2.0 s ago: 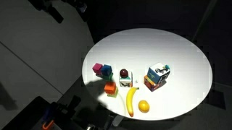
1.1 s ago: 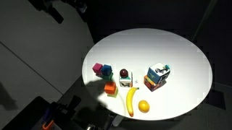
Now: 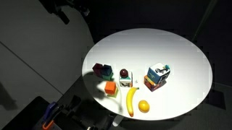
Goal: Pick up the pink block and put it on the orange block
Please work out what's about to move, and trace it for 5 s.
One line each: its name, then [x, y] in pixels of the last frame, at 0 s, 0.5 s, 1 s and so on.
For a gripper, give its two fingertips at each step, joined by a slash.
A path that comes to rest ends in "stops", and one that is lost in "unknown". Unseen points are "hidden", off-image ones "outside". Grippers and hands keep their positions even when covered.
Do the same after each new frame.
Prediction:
gripper: [88, 23]/[69, 24] [96, 34]/[79, 33] [100, 43]/[85, 40] [101, 44]/[86, 42] [101, 44]/[86, 42] [99, 50]/[85, 48] [97, 56]/[84, 54] [98, 58]/[86, 57] [99, 60]/[88, 59] [99, 63]/[88, 62] [100, 65]/[90, 64]

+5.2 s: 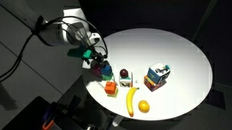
pink block: [98, 69] [98, 69] [98, 69] [98, 69] [98, 69] [98, 69] [97, 69] [95, 68] [95, 65] [98, 63] [101, 61]
gripper: [101, 66]/[90, 64] [101, 67]/[90, 65] [101, 68]/[91, 66] [101, 68]/[91, 66] [101, 68]/[90, 66] [101, 69]/[91, 67] [100, 69]/[93, 69] [98, 69]/[92, 68] [98, 65]/[91, 64] [101, 62]/[94, 61] [104, 60]/[98, 59]

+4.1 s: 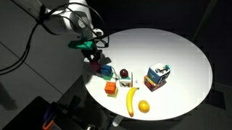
pink block: [95, 64] [98, 62] [102, 60] [104, 59] [104, 62] [106, 69] [106, 74] [107, 78] [108, 80] [109, 82] [109, 83]
gripper: [98, 64]/[92, 63] [102, 61]/[95, 60] [105, 60]/[99, 59] [107, 60]/[100, 58] [107, 63]/[100, 61] [110, 70]/[102, 68] [110, 76]/[101, 73] [110, 79]/[101, 77] [112, 81]/[103, 79] [113, 83]/[104, 80] [113, 84]/[105, 82]

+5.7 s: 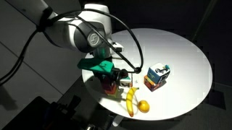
gripper: [112, 85]/[103, 83] [111, 87]/[102, 85] [111, 87]/[102, 85] [114, 87]/[99, 83] [113, 85]/[98, 82] [111, 77]/[96, 75] [108, 67]/[93, 66] [105, 58]/[91, 56] [99, 55]/[86, 53] [93, 54]/[79, 51] [89, 48]/[76, 46]

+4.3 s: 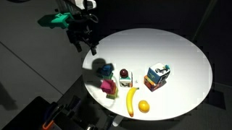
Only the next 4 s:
gripper: [94, 55]/[81, 52] [90, 50]/[77, 48] [88, 43]/[75, 42] [86, 34]/[72, 34] [82, 28]/[69, 27] [79, 21]/[65, 20] [81, 14]/[66, 14] [81, 13]/[66, 13] [78, 13]/[64, 12]

